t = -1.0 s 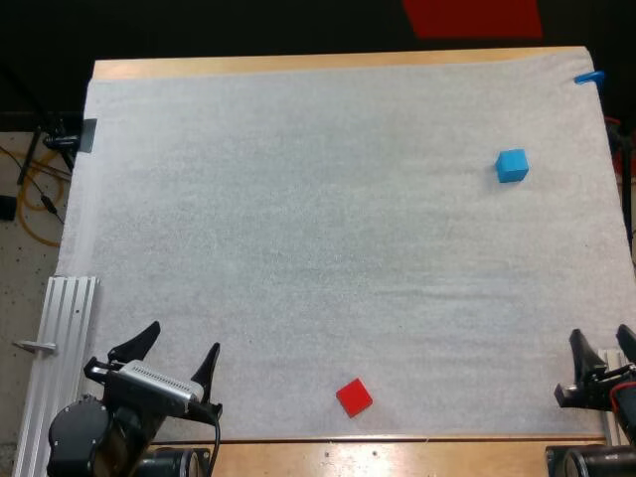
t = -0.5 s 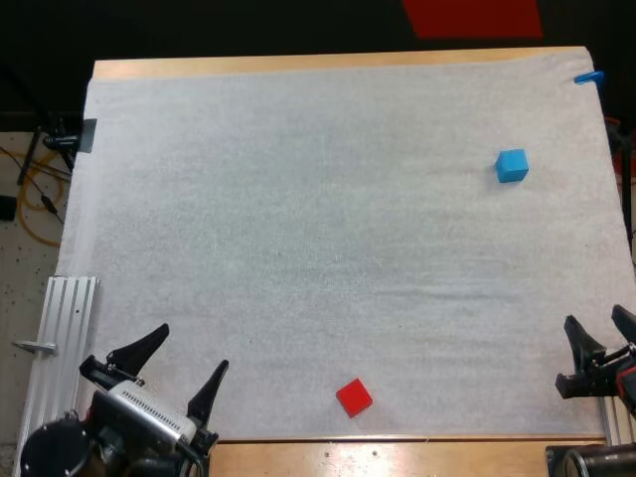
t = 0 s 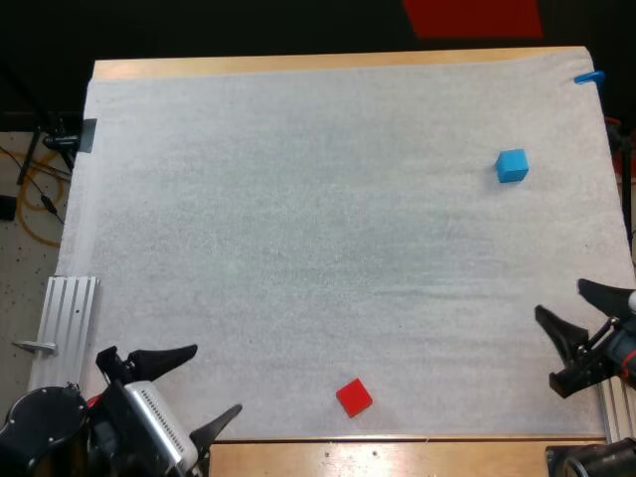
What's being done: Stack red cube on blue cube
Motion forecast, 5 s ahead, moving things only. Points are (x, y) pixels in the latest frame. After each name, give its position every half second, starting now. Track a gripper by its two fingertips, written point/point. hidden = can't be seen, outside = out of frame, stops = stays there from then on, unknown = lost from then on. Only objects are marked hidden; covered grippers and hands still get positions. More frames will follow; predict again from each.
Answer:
red cube: (354, 397) (354, 397) (354, 397) (354, 397) hidden (354, 397) (354, 397) hidden hidden hidden (530, 159)
robot's left gripper: (208, 401)/(216, 359) (197, 426)/(210, 383) (197, 427)/(210, 384) (197, 427)/(210, 384) (197, 427)/(210, 384) (197, 427)/(210, 384) (197, 427)/(210, 384) (197, 427)/(210, 384) (200, 418)/(210, 376) (222, 371)/(234, 325) (225, 365)/(238, 319)
robot's right gripper: (572, 313)/(560, 286) (518, 325)/(495, 305) (459, 356)/(415, 349) (404, 375)/(355, 363) (383, 396)/(341, 368) (372, 404)/(333, 374) (373, 409)/(336, 382) (370, 387)/(344, 371) (416, 283)/(393, 261) (503, 206)/(489, 178) (533, 171)/(521, 145)

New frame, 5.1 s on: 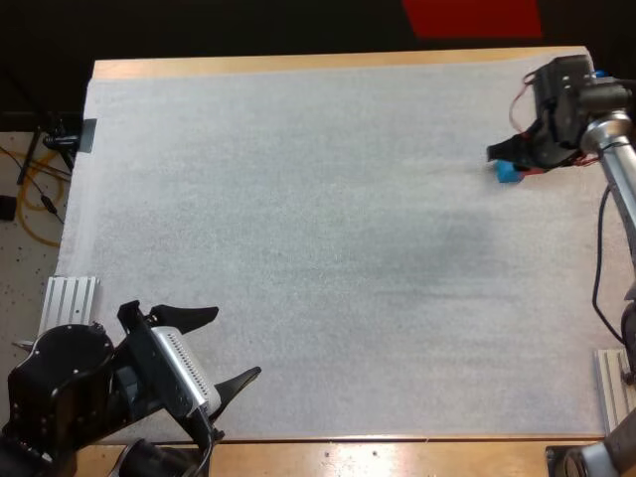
red cube: (530, 159) (526, 155) (517, 154) stops
robot's left gripper: (225, 365)/(238, 318) (226, 366)/(237, 317) (229, 363)/(240, 314) (229, 363)/(241, 313) (229, 363)/(241, 313) (234, 366)/(245, 316) (239, 287)/(242, 241) (161, 202)/(143, 150) (160, 243)/(139, 197) (167, 371)/(149, 344) (181, 420)/(168, 384)
robot's right gripper: (537, 169)/(525, 144) (531, 164)/(519, 141) (521, 164)/(508, 141) (520, 165)/(508, 142) (521, 165)/(507, 135) (527, 149)/(512, 114) (556, 90)/(544, 45) (584, 132)/(574, 86) (622, 218)/(621, 174) outside outside

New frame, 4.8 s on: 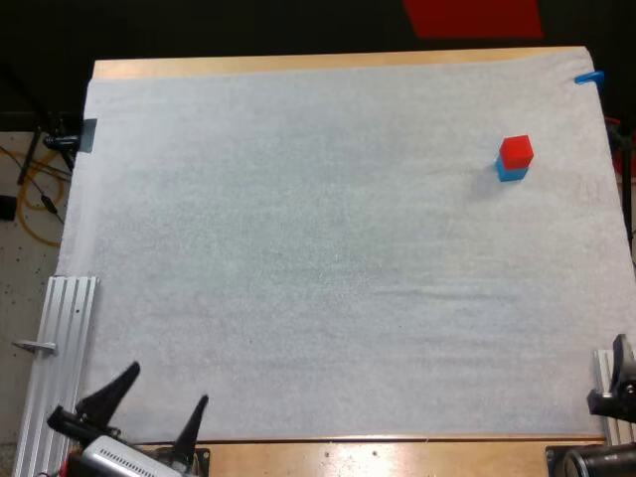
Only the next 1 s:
robot's left gripper: (176, 402)/(160, 371) (181, 397)/(167, 364) (197, 368)/(185, 332)
robot's right gripper: outside outside (623, 342)/(624, 313)

